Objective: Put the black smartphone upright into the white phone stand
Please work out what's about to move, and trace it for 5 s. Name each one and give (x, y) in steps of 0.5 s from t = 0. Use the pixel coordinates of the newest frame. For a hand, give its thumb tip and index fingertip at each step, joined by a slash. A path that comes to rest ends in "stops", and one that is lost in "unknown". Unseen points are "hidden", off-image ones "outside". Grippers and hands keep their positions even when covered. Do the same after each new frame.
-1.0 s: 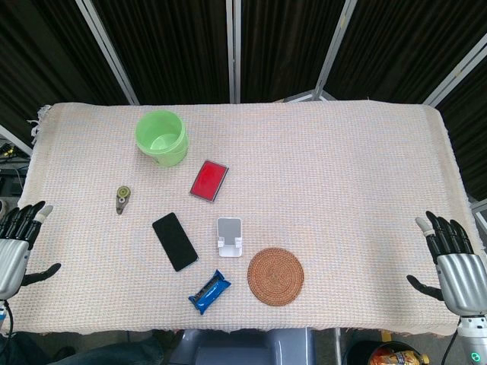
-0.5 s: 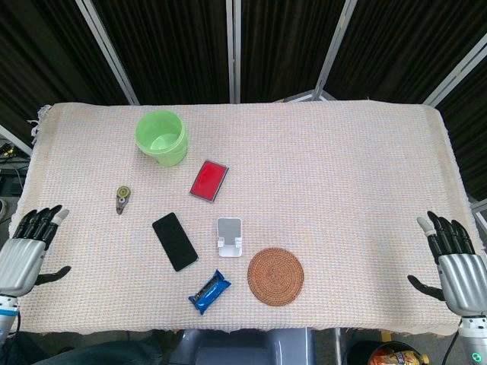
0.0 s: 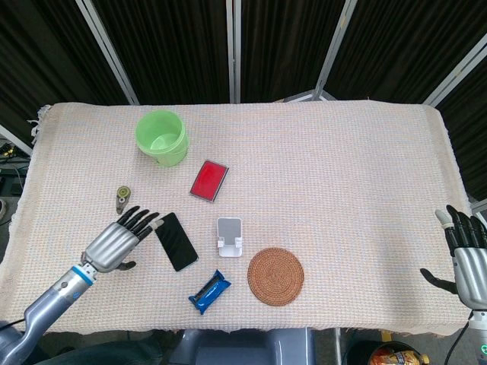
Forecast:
black smartphone: (175, 242) (175, 242) (175, 241) (169, 230) (192, 202) (216, 209) (228, 217) (228, 212) (229, 217) (230, 220) (231, 221)
left robot hand: (135, 263)/(163, 221) (163, 260)/(197, 235) (166, 255)/(195, 244) (161, 242)/(189, 238) (182, 220)/(212, 220) (201, 224)/(233, 228) (211, 230)/(243, 234) (210, 223)/(243, 227) (212, 226)/(245, 230) (214, 228)/(251, 236) (214, 227)/(262, 243)
right robot hand: (421, 270)/(437, 211) (431, 265)/(451, 207) (433, 265)/(453, 207) (433, 265)/(453, 207) (435, 265)/(458, 207) (439, 265)/(463, 207) (441, 265)/(465, 207) stops

